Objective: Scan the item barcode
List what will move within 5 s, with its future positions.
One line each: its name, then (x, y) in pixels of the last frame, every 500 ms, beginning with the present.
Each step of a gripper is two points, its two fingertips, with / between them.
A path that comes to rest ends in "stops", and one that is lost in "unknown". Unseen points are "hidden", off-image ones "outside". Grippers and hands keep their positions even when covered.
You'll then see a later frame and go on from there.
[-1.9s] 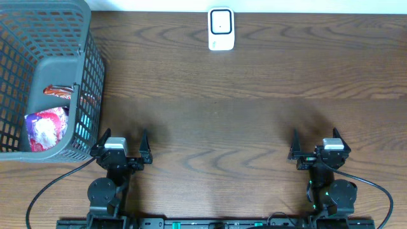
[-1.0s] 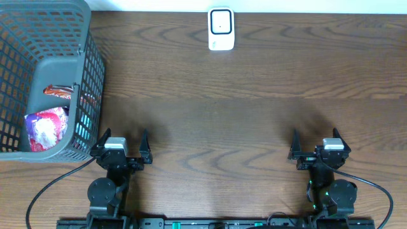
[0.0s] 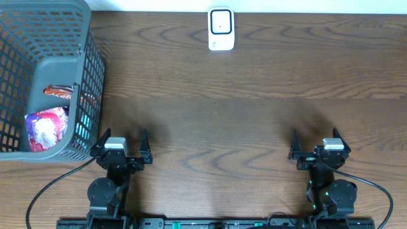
pink and purple packet: (47, 129) (47, 129) (47, 129) (47, 129) (47, 129) (47, 129) (47, 130) (47, 130) (46, 130) hidden (207, 71)
left gripper: (109, 128)/(145, 129) (118, 124)/(153, 130) (106, 102)/(142, 121) (57, 37)/(75, 52) (22, 39)/(33, 50) (37, 75)/(45, 82) (48, 104)/(56, 108) (50, 113)/(59, 116) (46, 111)/(55, 113) outside (207, 62)/(219, 62)

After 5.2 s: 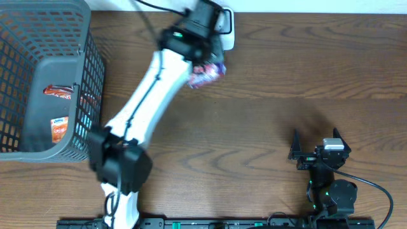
pink and purple packet: (207, 71) (237, 93) (237, 92) (237, 92) (237, 92) (237, 92) (237, 92) (237, 92) (237, 92) (238, 91) (244, 90)
red-brown snack bar: (69, 94) (69, 94) (69, 94) (69, 94) (69, 94) (68, 92) (62, 74) (64, 41) (143, 73) (208, 98) (219, 92)
left gripper: (207, 62)/(219, 62) (193, 66)/(213, 68) (31, 16)/(48, 27) (33, 32)/(51, 46) (53, 60)/(62, 71) (63, 84)/(63, 94) (56, 66)/(53, 74) (56, 32)/(52, 39) (136, 67)/(139, 69) (202, 93)/(211, 92) (212, 90)/(224, 87)

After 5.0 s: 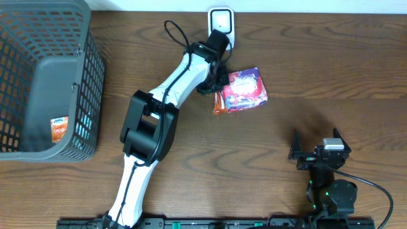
small orange packet: (60, 129) (60, 129) (60, 129) (60, 129) (60, 129) (60, 129) (60, 129) (42, 96) (88, 85) (151, 82) (184, 93)
left gripper: (212, 90)/(224, 87) (205, 90)/(220, 89) (159, 39)/(175, 41) (22, 24)/(36, 36) (35, 69)/(45, 77) (51, 103)/(62, 97) (54, 121)/(64, 116) (34, 92)/(45, 88) (80, 82)/(92, 78) (144, 79)/(157, 75) (174, 86)/(196, 78)

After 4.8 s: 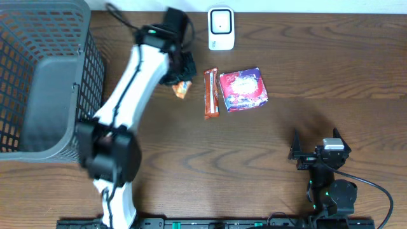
small orange packet: (182, 87) (188, 102) stops
teal wrapped packet: hidden (84, 130) (84, 130) (84, 130) (84, 130) (82, 132) (77, 136) (71, 139) stops
left gripper: (174, 83)/(189, 79) (174, 91)/(206, 78) (79, 6)/(94, 14) (16, 86)/(33, 66) (37, 118)/(65, 97) (52, 127)/(67, 98) (61, 132)/(68, 101) (56, 128)/(66, 103) (41, 117)/(57, 98) (53, 128)/(64, 107) (62, 136)/(70, 117)

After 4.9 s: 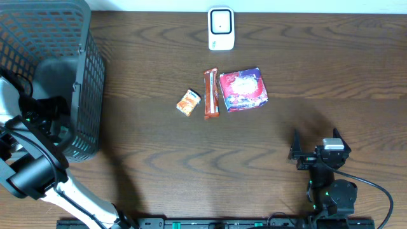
teal wrapped packet: (71, 139) (70, 139) (36, 90) (14, 36) (99, 50) (163, 78) (168, 85) stops
left gripper: (62, 137)/(70, 114) (62, 135)/(68, 125) outside outside (90, 44)/(97, 46) (156, 70)/(169, 66) (160, 76)/(178, 71) (136, 68)/(156, 61) (106, 68)/(118, 62) (106, 76)/(118, 71) (106, 76)/(118, 71)
right gripper: (296, 129)/(335, 128) (296, 129)/(335, 128) (296, 129)/(335, 128) (296, 129)/(335, 128) (296, 129)/(335, 128) (296, 129)/(335, 128) (296, 129)/(335, 128) (296, 129)/(335, 128) (296, 128)/(336, 124) (293, 131)/(326, 119) (281, 125)/(295, 109)

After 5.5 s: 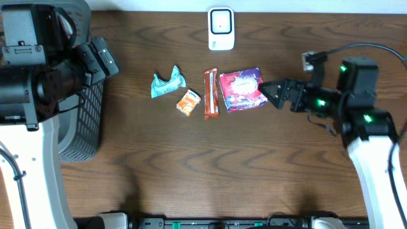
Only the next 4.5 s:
pink and purple packet: (244, 90) (244, 90) (244, 90) (267, 74) (295, 68) (297, 79) (252, 89) (252, 89) (251, 89) (285, 79)
right gripper: (261, 90)/(258, 85) (259, 81)/(254, 78) (251, 87)/(245, 83) (276, 74)/(272, 70) (295, 72)/(291, 70) (281, 84)/(272, 84) (257, 71)/(234, 70) (273, 69)/(267, 67) (262, 93)/(256, 90) (281, 85)/(274, 85)

